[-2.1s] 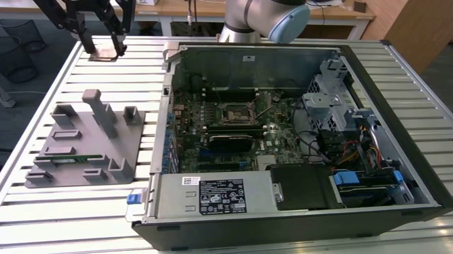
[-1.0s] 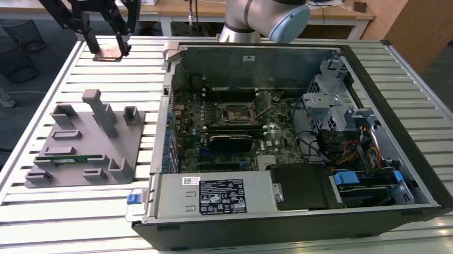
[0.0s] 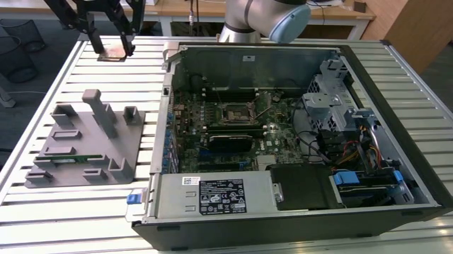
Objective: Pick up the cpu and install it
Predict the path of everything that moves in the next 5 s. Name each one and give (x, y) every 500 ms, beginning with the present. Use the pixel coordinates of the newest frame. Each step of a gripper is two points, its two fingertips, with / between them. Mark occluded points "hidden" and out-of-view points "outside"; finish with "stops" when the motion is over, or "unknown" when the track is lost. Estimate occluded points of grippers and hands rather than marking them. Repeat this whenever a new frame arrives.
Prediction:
silver CPU chip: (113, 53) (115, 53) (117, 53) (120, 53) (122, 53) (124, 53) (127, 53) (129, 53) (131, 53) (134, 53) (136, 53)
gripper: (131, 61)/(107, 60) (133, 61)/(109, 60) (135, 61)/(111, 60) (138, 61)/(113, 60) (140, 61)/(116, 60) (142, 61)/(118, 60) (144, 61)/(120, 60) (146, 61)/(122, 60) (149, 61)/(124, 60) (151, 61)/(127, 60) (153, 61)/(129, 60)

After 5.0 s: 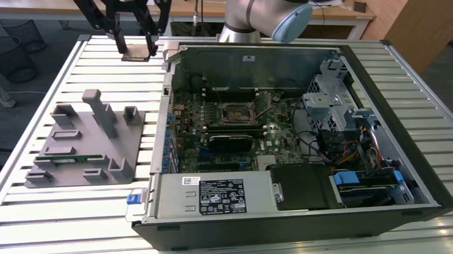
silver CPU chip: (136, 53) (138, 53) (141, 53) (142, 53) (150, 53) (160, 53) (174, 54) (187, 54) (200, 54) (213, 54) (225, 55)
gripper: (153, 61)/(129, 60) (155, 61)/(131, 60) (157, 61)/(133, 60) (160, 61)/(135, 60) (163, 61)/(139, 60) (175, 61)/(151, 60) (188, 62)/(164, 60) (200, 62)/(177, 61) (212, 62)/(189, 61) (225, 63)/(202, 62) (236, 62)/(214, 61)

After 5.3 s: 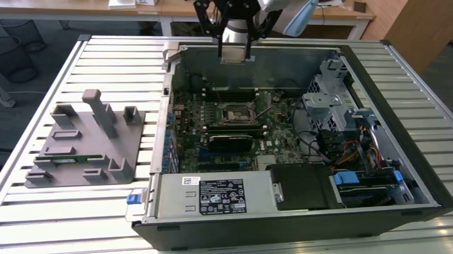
silver CPU chip: (233, 55) (242, 55) stops
gripper: (243, 62)/(221, 61) (252, 62)/(230, 61) stops

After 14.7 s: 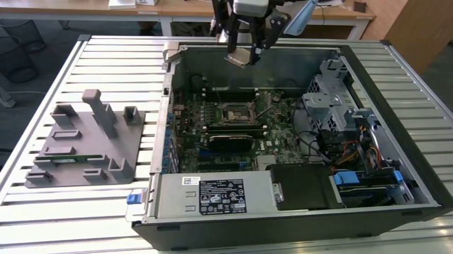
gripper: (251, 68)/(233, 59) (250, 68)/(233, 59) (250, 69)/(233, 59) (250, 69)/(234, 59) (250, 70)/(235, 59) (250, 71)/(236, 60) (250, 72)/(238, 60) (249, 73)/(238, 61) (249, 74)/(239, 62) stops

